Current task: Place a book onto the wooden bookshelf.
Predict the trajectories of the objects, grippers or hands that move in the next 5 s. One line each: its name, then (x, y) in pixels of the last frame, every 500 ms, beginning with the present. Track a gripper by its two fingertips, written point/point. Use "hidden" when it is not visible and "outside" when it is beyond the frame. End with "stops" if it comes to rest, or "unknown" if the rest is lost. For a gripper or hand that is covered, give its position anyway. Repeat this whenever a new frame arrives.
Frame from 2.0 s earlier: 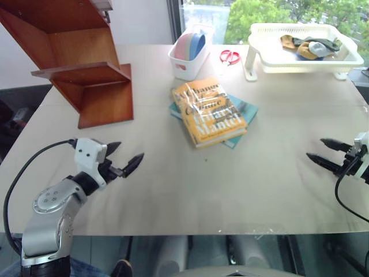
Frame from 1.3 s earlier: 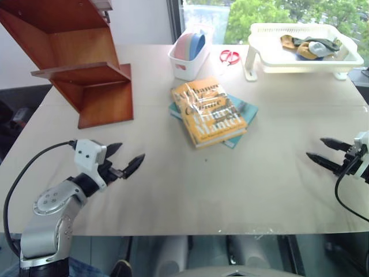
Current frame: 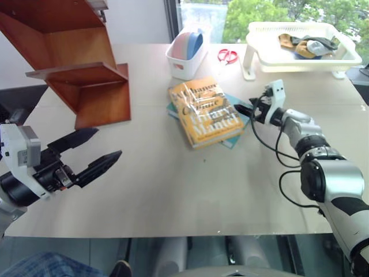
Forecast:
orange book: (206, 112) (197, 113) (191, 119) (191, 142) (193, 147) (193, 147) (184, 148) (176, 148) (170, 149) stops
teal book: (212, 113) (204, 115) (198, 121) (197, 139) (199, 144) (199, 144) stops
left gripper: (99, 129)/(122, 151) (95, 133)/(119, 155) (94, 135)/(118, 157) (94, 140)/(118, 161) (100, 138)/(122, 160) (102, 139)/(123, 161) (103, 138)/(123, 160) (104, 140)/(125, 162) (107, 141)/(126, 161) (118, 145)/(130, 154) (129, 150)/(137, 154)
right gripper: (248, 99)/(234, 106) (239, 103)/(225, 115) (233, 109)/(220, 123) (234, 123)/(229, 143) (239, 125)/(237, 146) (236, 118)/(236, 143) (214, 138)/(220, 164) (206, 140)/(210, 166) (209, 141)/(216, 170) (247, 128)/(252, 160) (259, 127)/(265, 159)

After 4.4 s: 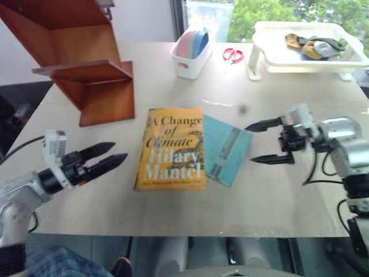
orange book: (172, 148) (171, 148) (170, 147) (168, 147) (176, 105) (176, 42) (134, 8) (87, 28) (73, 43) (70, 49) (62, 54)
teal book: (202, 144) (202, 144) (202, 144) (201, 144) (205, 142) (203, 142) (201, 143) (201, 143) (199, 142) (197, 142) (192, 142)
left gripper: (116, 144)/(128, 154) (127, 149)/(136, 154) (138, 154)/(143, 153) (146, 157)/(149, 152) (151, 123)/(155, 121) (143, 45)/(148, 54) (106, 5)/(110, 9) (77, 19)/(78, 33) (68, 33)/(68, 49) (65, 39)/(64, 55) (48, 42)/(43, 61)
right gripper: (244, 129)/(250, 160) (256, 127)/(263, 159) (268, 126)/(276, 159) (277, 125)/(287, 158) (282, 121)/(290, 152) (295, 97)/(304, 124) (309, 76)/(323, 100) (312, 68)/(328, 92) (316, 65)/(333, 89) stops

